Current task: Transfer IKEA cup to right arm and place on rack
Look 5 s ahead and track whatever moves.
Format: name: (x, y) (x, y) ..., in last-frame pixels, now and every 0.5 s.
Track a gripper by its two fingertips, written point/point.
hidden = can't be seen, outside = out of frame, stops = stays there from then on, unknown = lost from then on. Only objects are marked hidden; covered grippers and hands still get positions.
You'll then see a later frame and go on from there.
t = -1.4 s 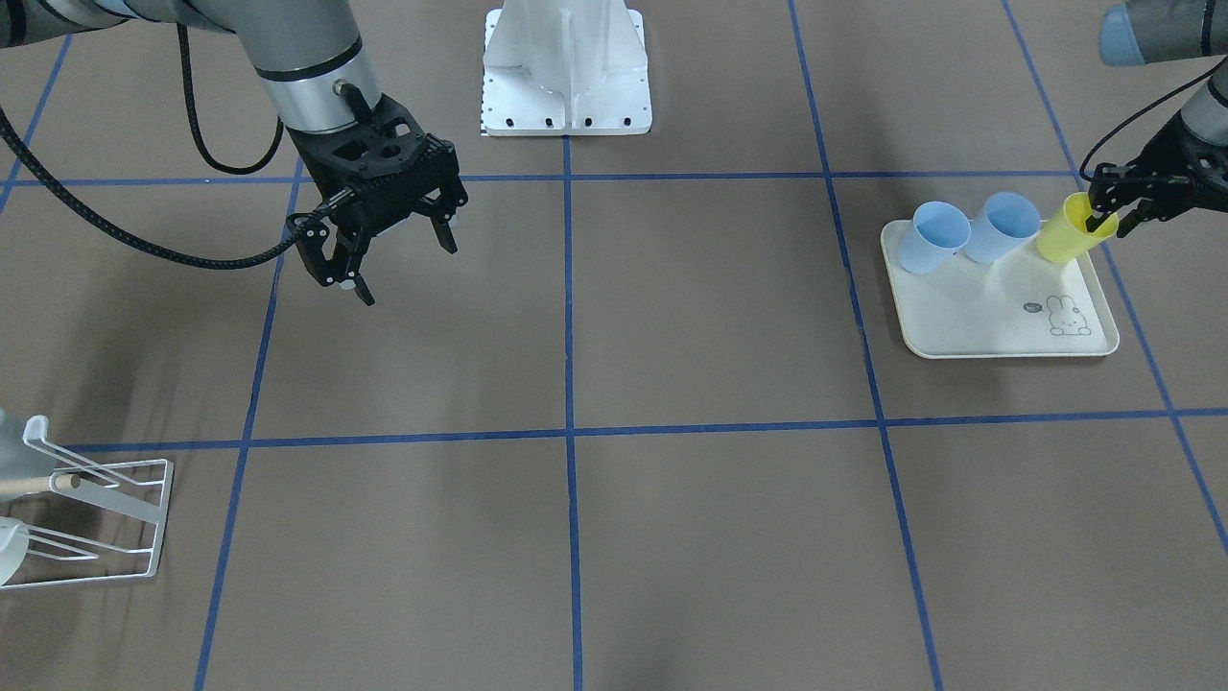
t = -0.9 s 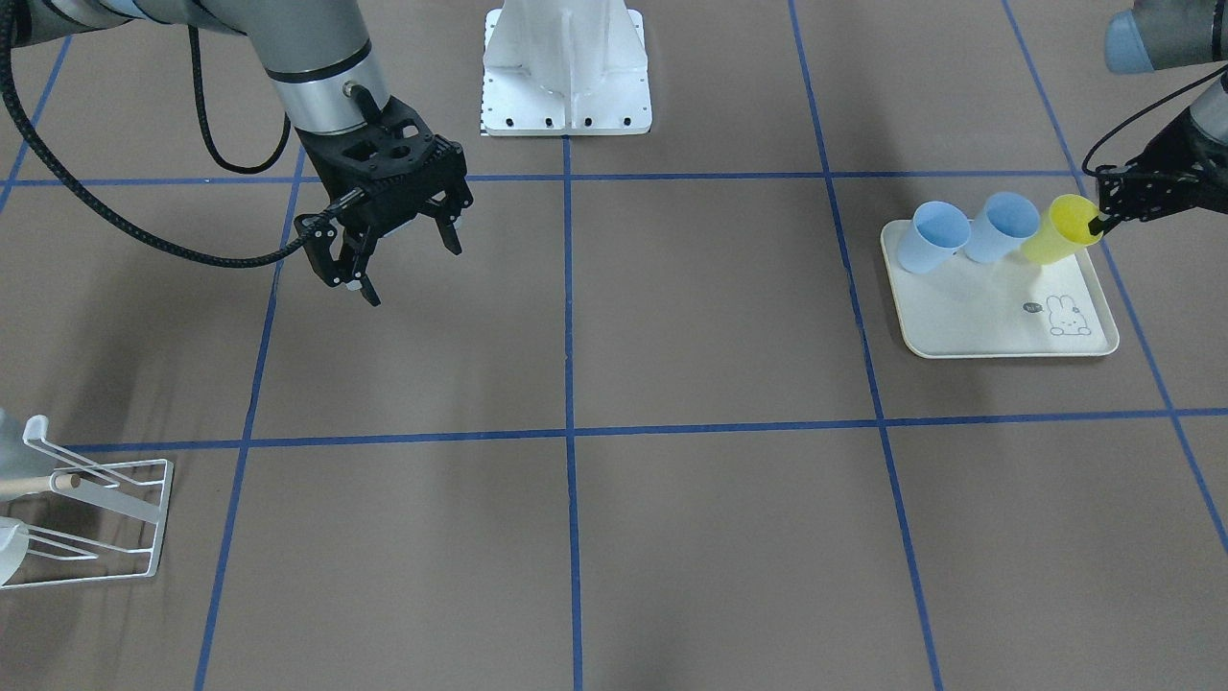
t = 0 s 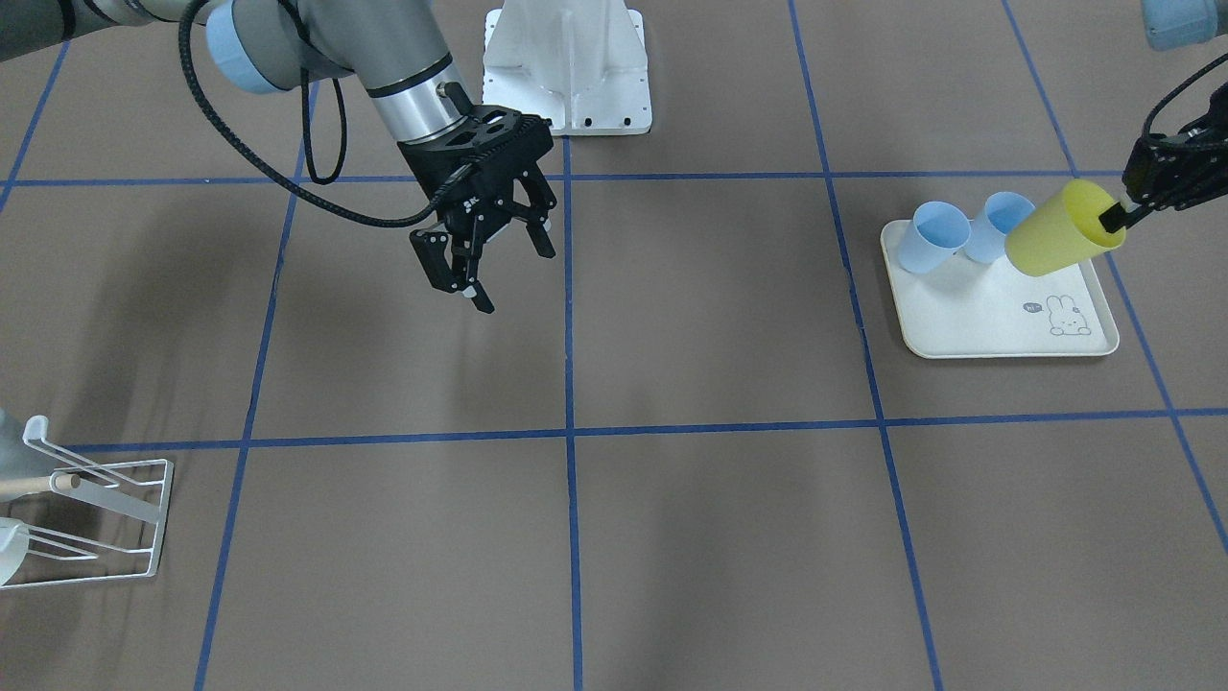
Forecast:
yellow cup: (1063, 228) (949, 200) (836, 171) (731, 148) (692, 166) (682, 177) (675, 185) (671, 190) (667, 194) stops
robot's left gripper: (1106, 228)/(1105, 227) (1005, 170)/(1004, 169) (888, 131)/(887, 131) (774, 149)/(773, 149) (733, 167)/(731, 167) (723, 178)/(721, 178) (715, 184)/(713, 184) (711, 190)/(709, 190) (708, 191)/(706, 191) (703, 188)/(700, 187) (735, 181)/(679, 170)
robot's right gripper: (543, 258)/(487, 308) (603, 256)/(562, 310) (633, 229)/(597, 283) (655, 200)/(618, 253) (666, 189)/(628, 242) (668, 186)/(630, 239) (668, 183)/(631, 235) (668, 183)/(631, 235) (669, 182)/(633, 231) (670, 183)/(641, 224) (664, 195)/(636, 233)

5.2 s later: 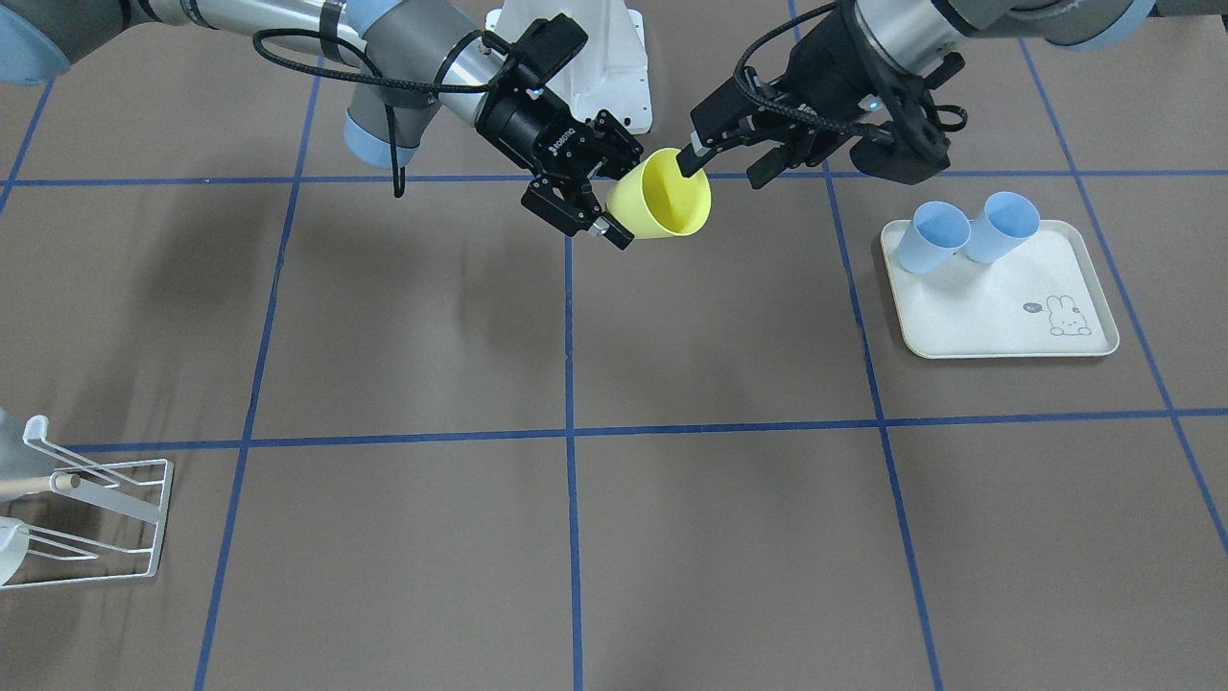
yellow cup: (658, 196) (532, 280) (406, 364) (274, 441) (105, 470) (4, 488) hidden hidden (0, 532) (16, 538) (33, 545)
robot's left gripper: (749, 182)/(685, 169) (827, 224)/(765, 211) (936, 272)/(871, 256) (961, 275)/(896, 258) stops
robot's right gripper: (659, 203)/(630, 240) (613, 237)/(578, 271) (466, 341)/(419, 370) (258, 422)/(210, 457) outside outside outside outside outside outside outside

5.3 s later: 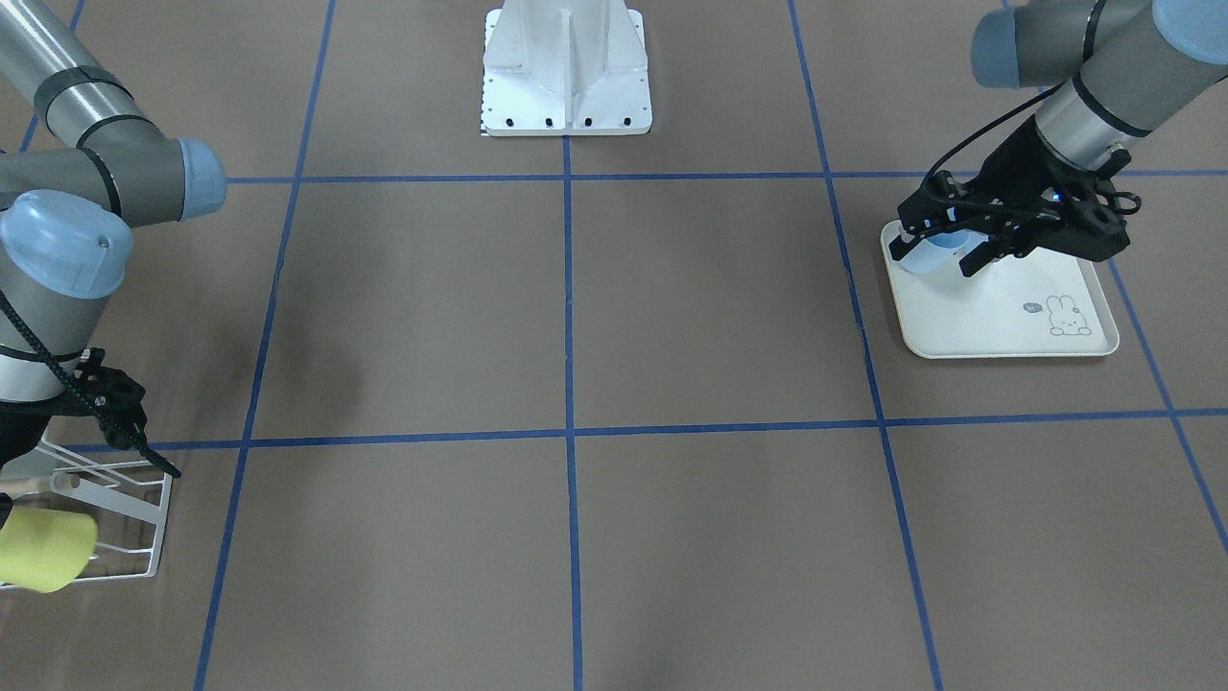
light blue cup: hidden hidden hidden (1000, 227) (1000, 227) (1000, 227) (1000, 227) (1000, 227) (1000, 227) (993, 225) (973, 212)
robot's left gripper: (959, 271)/(894, 255) (958, 270)/(893, 254) (962, 270)/(897, 255) (1005, 279)/(937, 265) (1113, 265)/(1041, 251) (1153, 232)/(1082, 220) (1129, 214)/(1062, 203) (1079, 221)/(1018, 213) (1049, 231)/(1025, 228) (1024, 228)/(1023, 228) (1059, 220)/(1058, 220)
robot's right gripper: outside outside outside (111, 440)/(48, 506) (287, 343)/(199, 392) (412, 284)/(337, 331) (444, 255)/(371, 303) (445, 255)/(372, 302) (444, 257)/(371, 304) (447, 257)/(374, 304) (471, 245)/(402, 296)

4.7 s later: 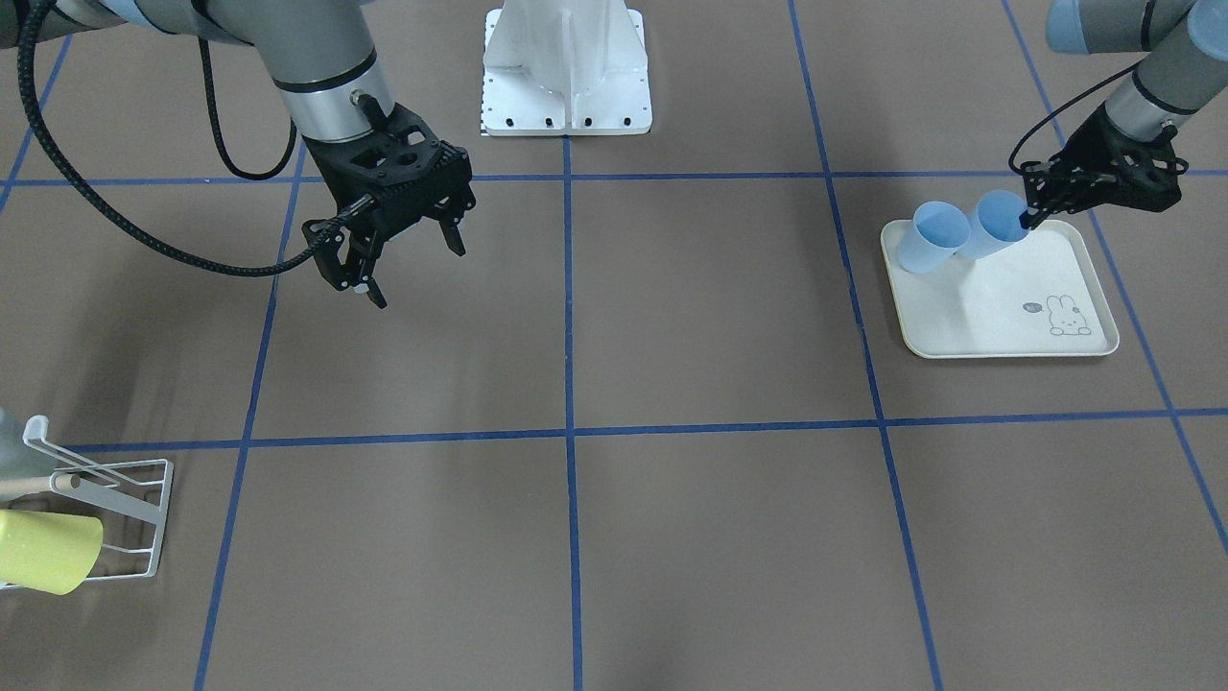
light blue cup: (990, 225) (957, 201) (923, 178) (885, 158) (812, 159) (739, 161) (695, 164) (673, 168) (665, 166) (660, 162) (655, 158)
robot's left gripper: (1027, 226)/(1026, 226) (1084, 210)/(1083, 210) (1040, 183)/(1039, 183) (927, 145)/(926, 145) (812, 133)/(811, 133) (769, 147)/(768, 147) (732, 162)/(731, 162) (718, 164)/(717, 164) (713, 155)/(712, 155) (708, 153)/(707, 152) (700, 153)/(699, 153)
robot's right gripper: (454, 253)/(384, 301) (502, 238)/(438, 293) (589, 222)/(540, 283) (626, 214)/(585, 272) (632, 207)/(595, 263) (643, 180)/(610, 234) (650, 166)/(619, 220) stops

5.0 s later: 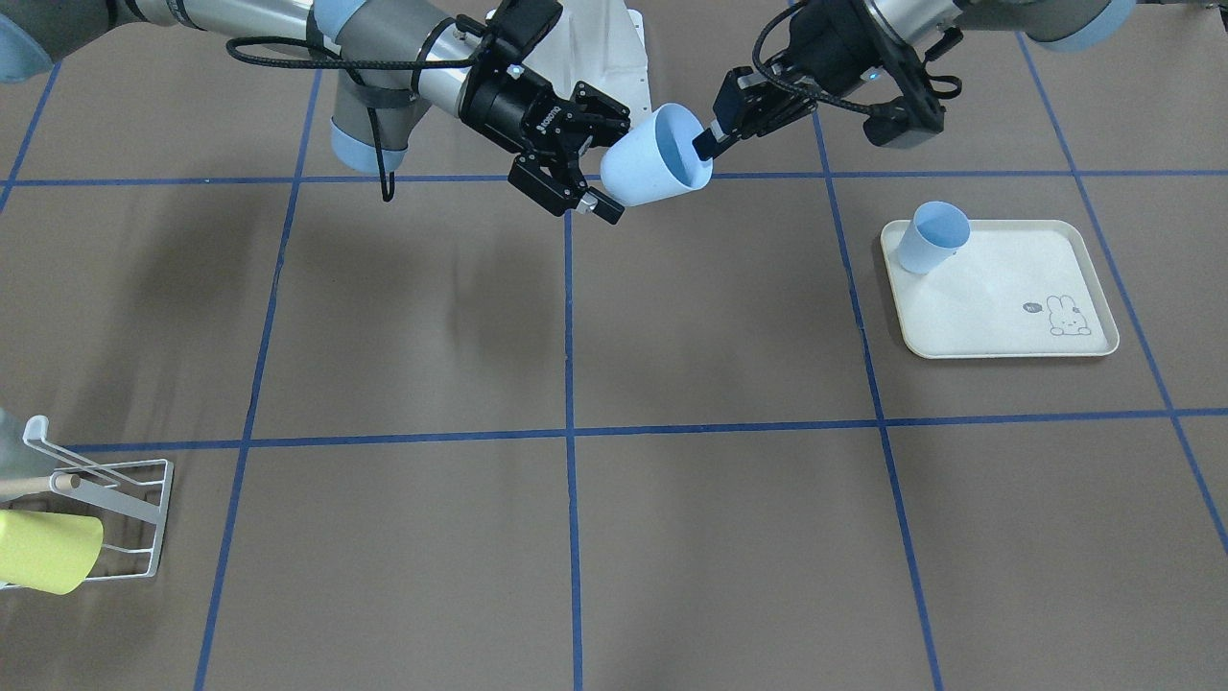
light blue cup: (654, 157) (650, 158) (647, 159) (602, 202) (557, 246) (415, 283) (237, 312) (123, 328) (83, 347) (47, 368) (37, 398)
robot's left gripper: (700, 153)/(699, 153) (696, 153)/(695, 153) (697, 154)/(691, 154) (751, 161)/(703, 152) (867, 216)/(813, 203) (1000, 258)/(935, 245) (1062, 264)/(992, 249) stops
robot's right gripper: (652, 162)/(621, 213) (653, 172)/(630, 210) (648, 177)/(626, 213) (639, 203)/(616, 238) (565, 248)/(534, 278) (397, 291)/(359, 318) (206, 289)/(170, 321) (36, 293)/(11, 330) outside outside outside

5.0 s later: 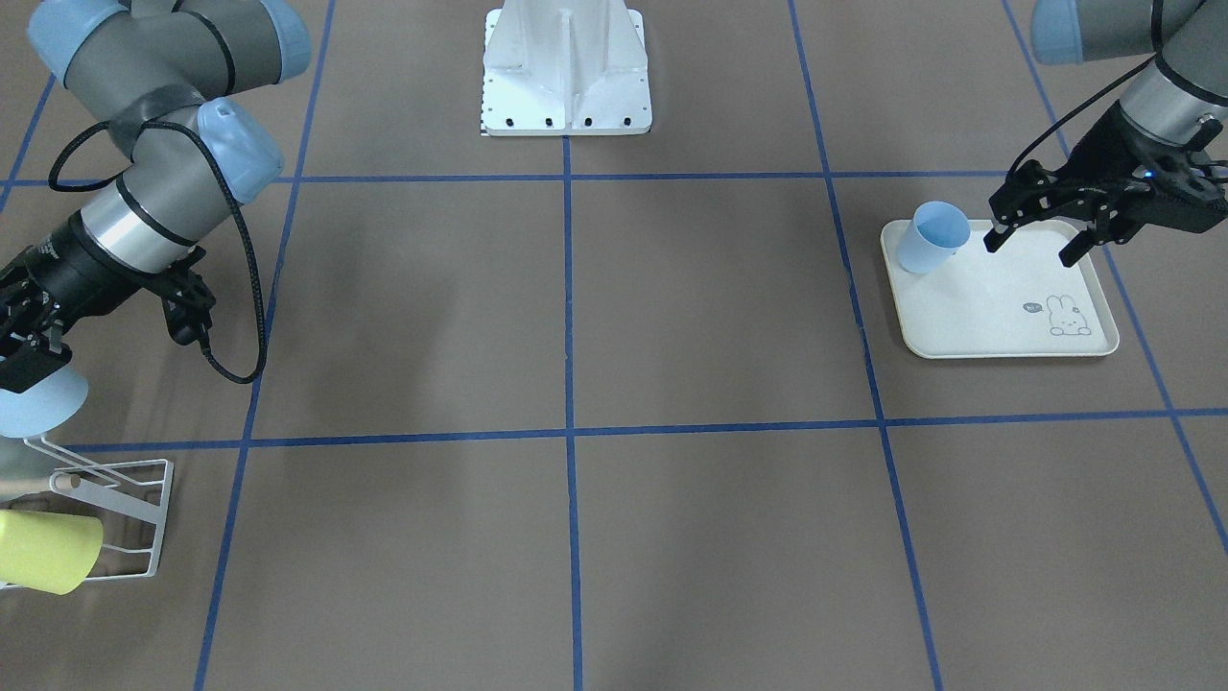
light blue cup: (36, 399) (38, 416) (40, 433) (49, 437) (62, 436) stops
robot's left gripper: (1059, 263)/(989, 248) (1059, 263)/(989, 249) (1058, 263)/(988, 248) (1057, 263)/(987, 249) (1057, 262)/(988, 249) (1060, 262)/(991, 249) (1061, 260)/(991, 250) (1037, 248)/(969, 240) (1005, 237)/(941, 230) (970, 239)/(946, 236) (956, 230)/(955, 229)
robot's right gripper: outside outside outside outside outside (78, 385)/(73, 444) (258, 357)/(221, 410) (433, 308)/(374, 355) (495, 268)/(439, 314) stops

